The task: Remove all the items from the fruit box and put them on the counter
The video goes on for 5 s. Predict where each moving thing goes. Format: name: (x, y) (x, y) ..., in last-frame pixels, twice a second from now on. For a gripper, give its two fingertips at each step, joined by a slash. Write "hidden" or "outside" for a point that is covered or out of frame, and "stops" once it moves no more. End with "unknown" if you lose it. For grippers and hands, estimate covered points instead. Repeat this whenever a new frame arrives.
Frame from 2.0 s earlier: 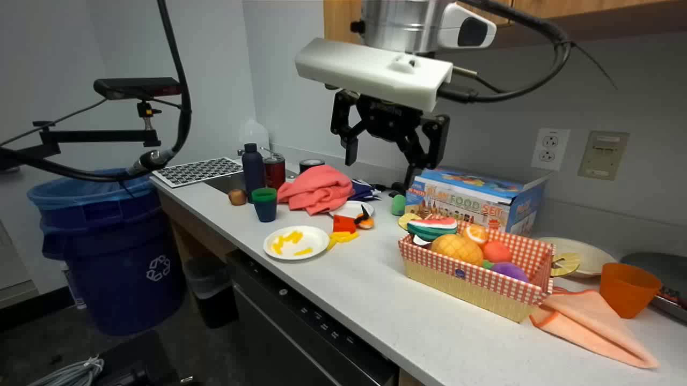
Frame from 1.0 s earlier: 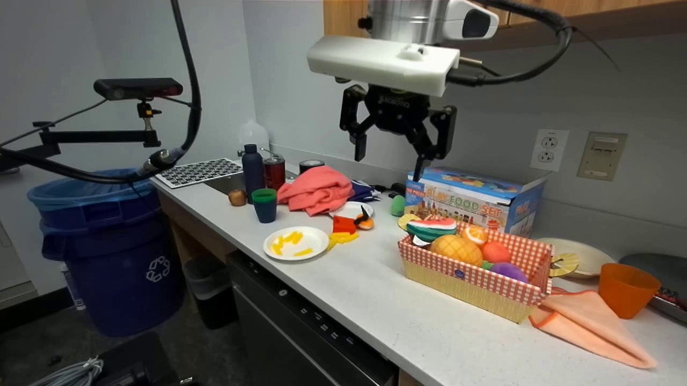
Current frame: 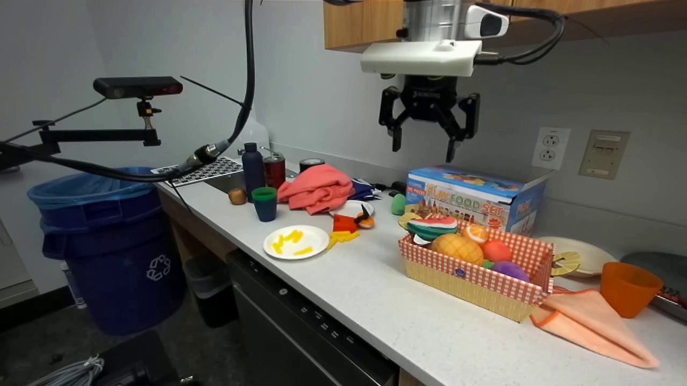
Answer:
plush pineapple: (459, 252) (459, 252) (460, 253) (460, 254) (453, 242) (435, 208) (418, 174) (360, 189) (346, 227) (349, 248) (343, 247)
plush orange: (474, 236) (474, 236) (476, 236) (477, 236) (481, 239) (488, 245) (495, 252) stops
red plush strawberry: (496, 253) (496, 253) (496, 253) (496, 253) (499, 256) (506, 263) (513, 270) stops
gripper: (447, 161)/(399, 151) (458, 200)/(413, 190) (470, 248)/(426, 235) (477, 254)/(435, 243) (470, 259)/(446, 254) (466, 223)/(457, 222) (413, 166)/(406, 167) (345, 174)/(338, 174) (342, 222)/(336, 222) (347, 247)/(339, 246) (352, 222)/(324, 222)

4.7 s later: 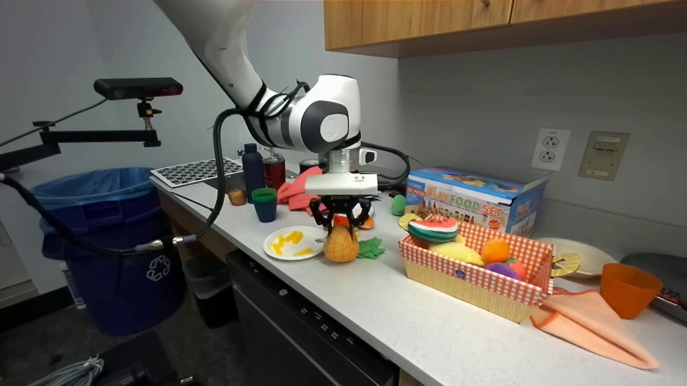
plush watermelon slice: (433, 228) (433, 228) (433, 228) (433, 228) (432, 229) (432, 230) (428, 212) (393, 184) (348, 194) (337, 212) (339, 225)
gripper: (349, 239)/(332, 239) (363, 201)/(326, 202) (409, 181)/(370, 180) (435, 207)/(397, 199) (455, 229)/(420, 217) (456, 245)/(435, 236) (449, 217)/(444, 215) (410, 186)/(406, 185) (359, 195)/(355, 194) (349, 213)/(342, 212) (360, 207)/(335, 202)

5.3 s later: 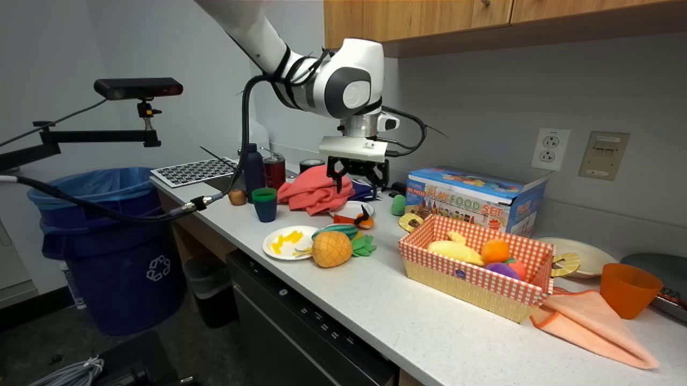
yellow plush banana: (455, 252) (455, 252) (455, 252) (455, 252) (453, 252) (452, 250) (447, 238) (430, 205) (395, 208) (360, 211) (377, 219)
plush orange: (495, 252) (495, 252) (495, 252) (495, 252) (495, 252) (494, 253) (481, 252) (446, 248) (443, 248) stops
gripper: (374, 198)/(341, 192) (418, 200)/(381, 193) (451, 213)/(414, 203) (465, 242)/(434, 225) (470, 258)/(444, 237) (468, 271)/(452, 256) (459, 249)/(455, 245) (436, 201)/(432, 199) (380, 193)/(376, 192) (365, 213)/(355, 210) (378, 200)/(348, 195)

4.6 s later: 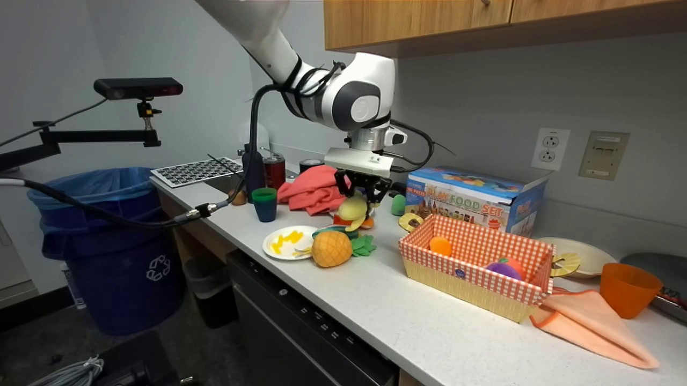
yellow plush banana: (353, 211) (383, 220) (409, 228) (409, 228) (409, 228) (409, 228) (409, 228) hidden hidden hidden hidden
plush orange: (440, 248) (440, 248) (440, 248) (440, 248) (440, 248) (440, 248) (440, 248) (441, 248) (442, 249) (444, 240) (448, 225)
gripper: (367, 213)/(352, 209) (383, 197)/(350, 191) (421, 200)/(383, 193) (440, 220)/(403, 210) (459, 228)/(422, 216) (473, 244)/(436, 229) (464, 257)/(429, 241) (462, 253)/(429, 237) (459, 254)/(429, 238) (450, 261)/(437, 254) (453, 235)/(445, 231)

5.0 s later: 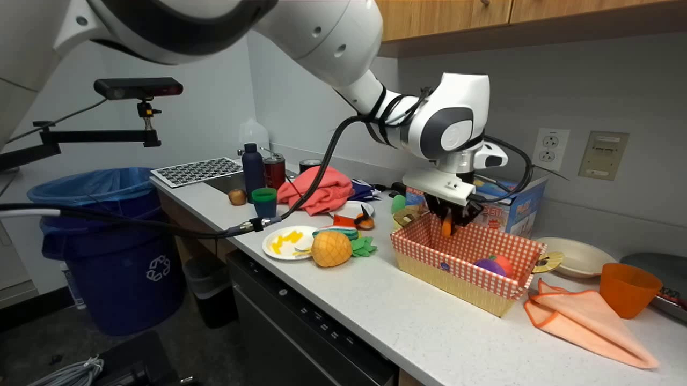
plush orange: (448, 225) (396, 211) (362, 210) (356, 228) (370, 232) (379, 234) stops
purple plush fruit: (488, 271) (488, 271) (488, 271) (488, 271) (488, 271) (488, 271) (488, 271) (488, 271) (488, 272) (486, 272) (464, 231)
gripper: (453, 235)/(445, 231) (404, 205)/(396, 203) (358, 216)/(350, 214) (361, 211)/(342, 207) (386, 198)/(352, 193) (448, 204)/(407, 198) (493, 244)/(447, 236) (506, 275)/(459, 263) (510, 280)/(465, 268) (500, 293)/(469, 283) (488, 245)/(473, 242)

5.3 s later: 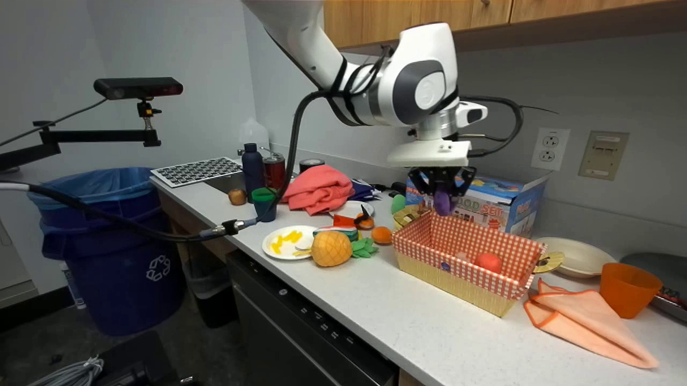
purple plush fruit: (442, 200) (416, 210) (389, 219) (368, 226) stops
red plush strawberry: (487, 263) (487, 263) (487, 263) (487, 263) (487, 263) (487, 263) (487, 263) (487, 263) (487, 263) (468, 241) (453, 223)
gripper: (453, 210)/(443, 209) (374, 190)/(365, 190) (361, 207)/(339, 207) (389, 195)/(356, 196) (451, 193)/(412, 193) (489, 229)/(448, 221) (501, 256)/(460, 244) (501, 267)/(469, 255) (492, 269)/(481, 265) (481, 254)/(477, 252) (432, 208)/(428, 208)

